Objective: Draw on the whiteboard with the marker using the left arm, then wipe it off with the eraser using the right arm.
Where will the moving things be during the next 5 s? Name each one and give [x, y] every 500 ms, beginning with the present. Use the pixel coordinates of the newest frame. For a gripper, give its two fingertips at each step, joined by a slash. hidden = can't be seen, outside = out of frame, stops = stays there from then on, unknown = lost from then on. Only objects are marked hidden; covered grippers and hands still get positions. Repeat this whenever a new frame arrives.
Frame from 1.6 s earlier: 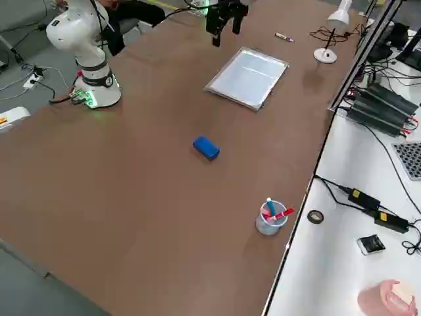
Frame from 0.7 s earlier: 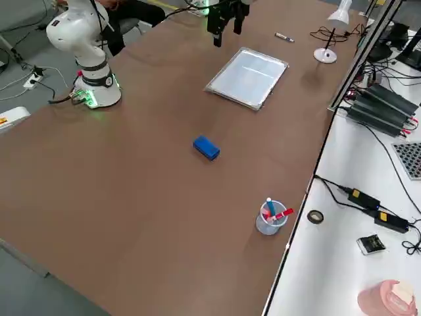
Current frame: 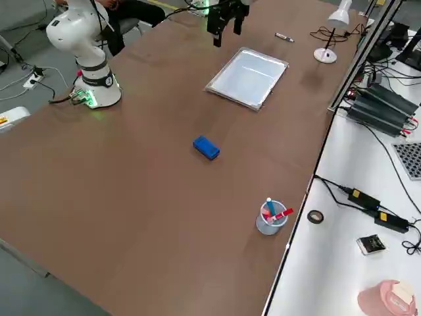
white marker pen: [284, 38] [284, 38] [284, 38] [284, 38] [284, 38] [284, 38] [284, 38] [284, 37] [283, 36] [282, 36] [271, 40]
robot's left gripper: outside [291, 10]/[295, 5] [283, 23]/[287, 18] [281, 31]/[285, 26] [279, 34]/[283, 31] [278, 36]/[281, 33] [278, 37]/[281, 35] [279, 37]/[280, 36] [280, 37]/[281, 36] [277, 36]/[277, 35] [267, 35]/[266, 34]

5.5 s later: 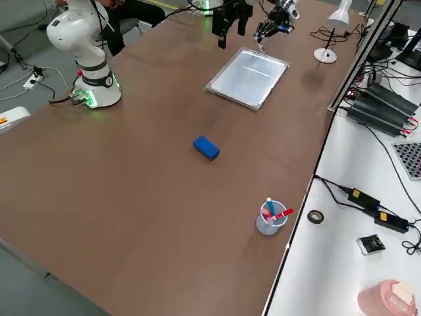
white marker pen: [259, 44] [255, 52] [251, 60] [248, 65] [247, 67] [246, 69] [246, 70] [249, 70] [251, 70] [252, 68] [252, 65]
robot's left gripper: [259, 41]/[257, 41] [253, 49]/[251, 48] [249, 56]/[247, 55] [249, 61]/[247, 60] [247, 63]/[245, 62] [246, 65]/[244, 64] [249, 65]/[246, 64] [252, 65]/[249, 64] [254, 64]/[251, 63] [252, 62]/[249, 61] [254, 60]/[251, 59]

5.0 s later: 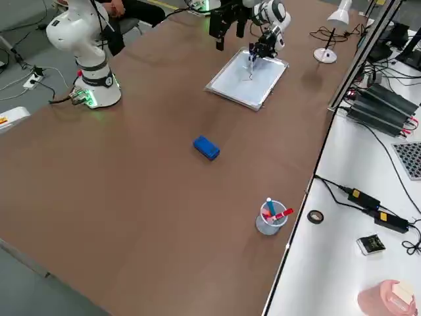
white marker pen: [252, 65] [259, 60] [266, 55] [273, 45] [281, 35] [289, 24] [290, 27] [291, 30] [290, 34] [287, 37] [286, 38]
robot's left gripper: [254, 60]/[251, 59] [260, 59]/[257, 58] [267, 51]/[264, 50] [276, 37]/[273, 37] [281, 28]/[280, 27] [284, 23]/[284, 22] [287, 22]/[288, 21] [287, 28]/[288, 27] [284, 33]/[285, 32] [281, 36]/[282, 35] [280, 37]/[281, 36]
robot's right gripper: [221, 49]/[239, 37] [219, 53]/[239, 41] [214, 68]/[233, 56] [209, 86]/[228, 74] [209, 93]/[226, 81] [209, 106]/[223, 94] [210, 118]/[223, 106] [205, 136]/[217, 124] [202, 138]/[214, 126] [201, 144]/[213, 132] [200, 149]/[212, 137]

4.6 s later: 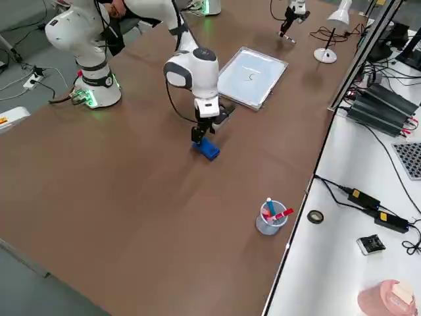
blue eraser: [207, 147] [207, 147] [207, 147] [207, 147] [207, 147] [207, 147] [207, 147] [207, 147] [215, 136] [229, 116] [240, 99]
robot's left gripper: [281, 36]/[282, 35] [280, 37]/[281, 36] [279, 38]/[281, 36] [279, 38]/[282, 35] [286, 35]/[291, 30] [304, 17]/[309, 11] outside outside outside outside outside
robot's right gripper: [200, 145]/[213, 133] [200, 150]/[212, 138] [200, 151]/[212, 139] [201, 151]/[213, 139] [201, 152]/[213, 140] [201, 152]/[212, 140] [199, 152]/[210, 140] [201, 151]/[208, 144] [202, 150]/[209, 143] [217, 132]/[223, 125] [237, 97]/[244, 91]

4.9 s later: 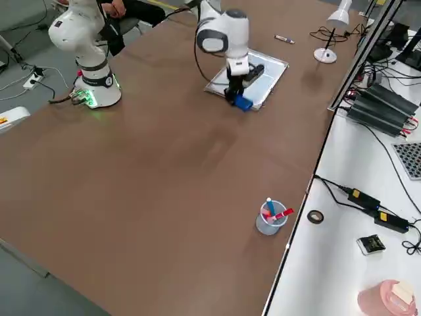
blue eraser: [239, 101] [241, 92] [242, 84] [243, 77] [241, 78] [244, 77] [246, 77] [248, 74] [249, 71] [249, 71] [255, 66]
robot's right gripper: [234, 104]/[241, 98] [241, 78]/[247, 73] [240, 74]/[245, 69] [239, 81]/[244, 76] [237, 81]/[242, 76] [237, 82]/[241, 77] [241, 81]/[246, 76] [243, 77]/[248, 72] [245, 73]/[249, 68] [245, 72]/[249, 68] [251, 68]/[255, 64]

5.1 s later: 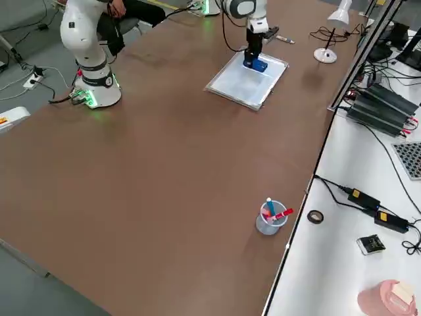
blue eraser: [256, 65] [251, 72] [246, 79] [243, 82] [245, 78] [247, 74] [247, 70] [250, 66] [255, 63] [257, 61] [255, 59]
robot's right gripper: [251, 68]/[255, 63] [243, 75]/[247, 71] [240, 83]/[244, 78] [239, 86]/[243, 82] [241, 82]/[246, 78] [243, 77]/[247, 73] [244, 73]/[248, 69] [243, 70]/[248, 66] [248, 72]/[253, 68] [254, 56]/[259, 52] [248, 69]/[251, 64]

